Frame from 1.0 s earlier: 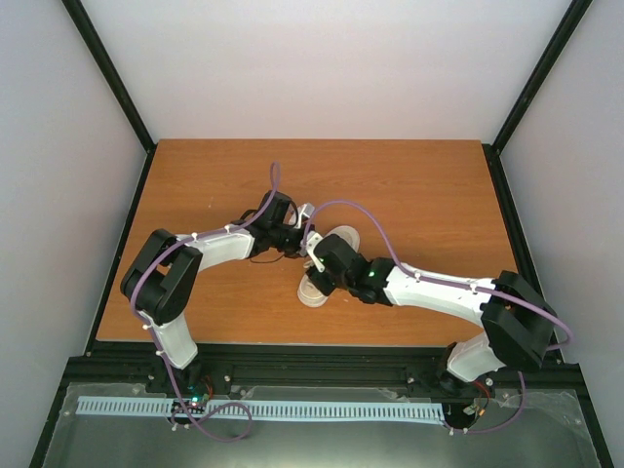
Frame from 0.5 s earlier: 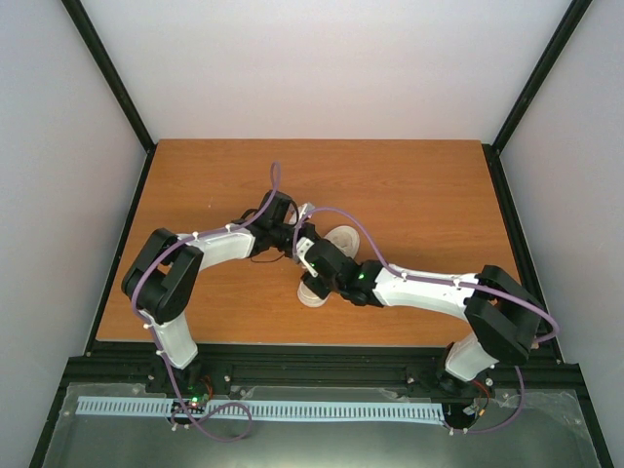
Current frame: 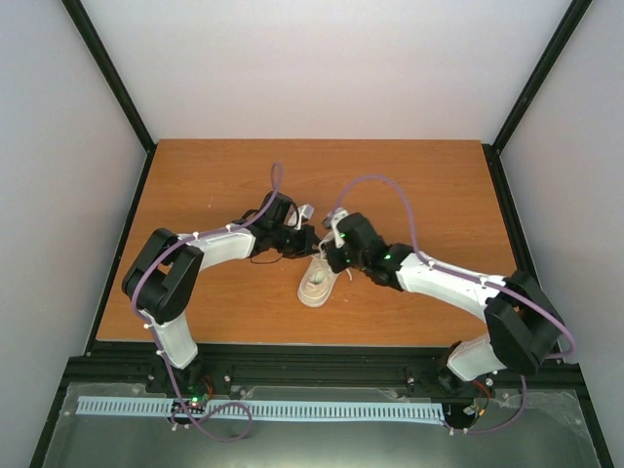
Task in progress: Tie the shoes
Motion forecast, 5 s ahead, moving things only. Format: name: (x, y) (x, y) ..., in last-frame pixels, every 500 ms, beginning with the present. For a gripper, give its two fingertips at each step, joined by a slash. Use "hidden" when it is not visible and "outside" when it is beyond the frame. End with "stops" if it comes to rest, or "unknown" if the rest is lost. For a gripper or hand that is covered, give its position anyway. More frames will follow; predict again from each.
robot's left gripper: (326, 249)/(326, 249) (321, 247)/(321, 247) (312, 246)/(312, 246) (303, 244)/(306, 243) (314, 242)/(326, 240) (321, 247)/(326, 246) (320, 245)/(320, 245) (308, 248)/(308, 248) (302, 249)/(303, 249) (303, 247)/(303, 247) (285, 236)/(307, 234)
robot's right gripper: (328, 245)/(329, 244) (344, 247)/(344, 247) (354, 246)/(354, 246) (356, 247)/(357, 247) (356, 247)/(356, 248) (355, 248)/(356, 248) (356, 239)/(357, 239) (363, 240)/(363, 240) (366, 244)/(367, 244) (359, 228)/(360, 228) (354, 223)/(378, 226)

